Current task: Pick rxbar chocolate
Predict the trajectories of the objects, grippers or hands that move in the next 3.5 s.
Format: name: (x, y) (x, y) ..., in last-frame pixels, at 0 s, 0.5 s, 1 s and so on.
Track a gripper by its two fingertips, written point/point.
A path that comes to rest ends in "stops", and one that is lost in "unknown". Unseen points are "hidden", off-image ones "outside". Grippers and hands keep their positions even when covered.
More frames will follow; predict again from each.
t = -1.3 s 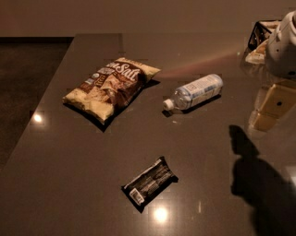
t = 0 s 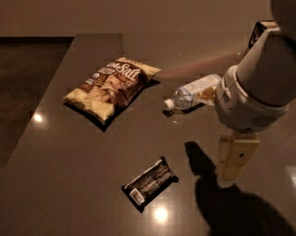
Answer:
black chocolate rxbar: (149, 183) (149, 183) (149, 183) (149, 184) (148, 186) (161, 175) (172, 165) (179, 159)
robot gripper: (194, 99)/(224, 185) (167, 123)/(203, 204) (152, 141)/(188, 213) (147, 157)/(175, 210) (149, 173)/(159, 191) (162, 159)/(169, 172) (175, 146)/(179, 158) (183, 138)/(187, 151)

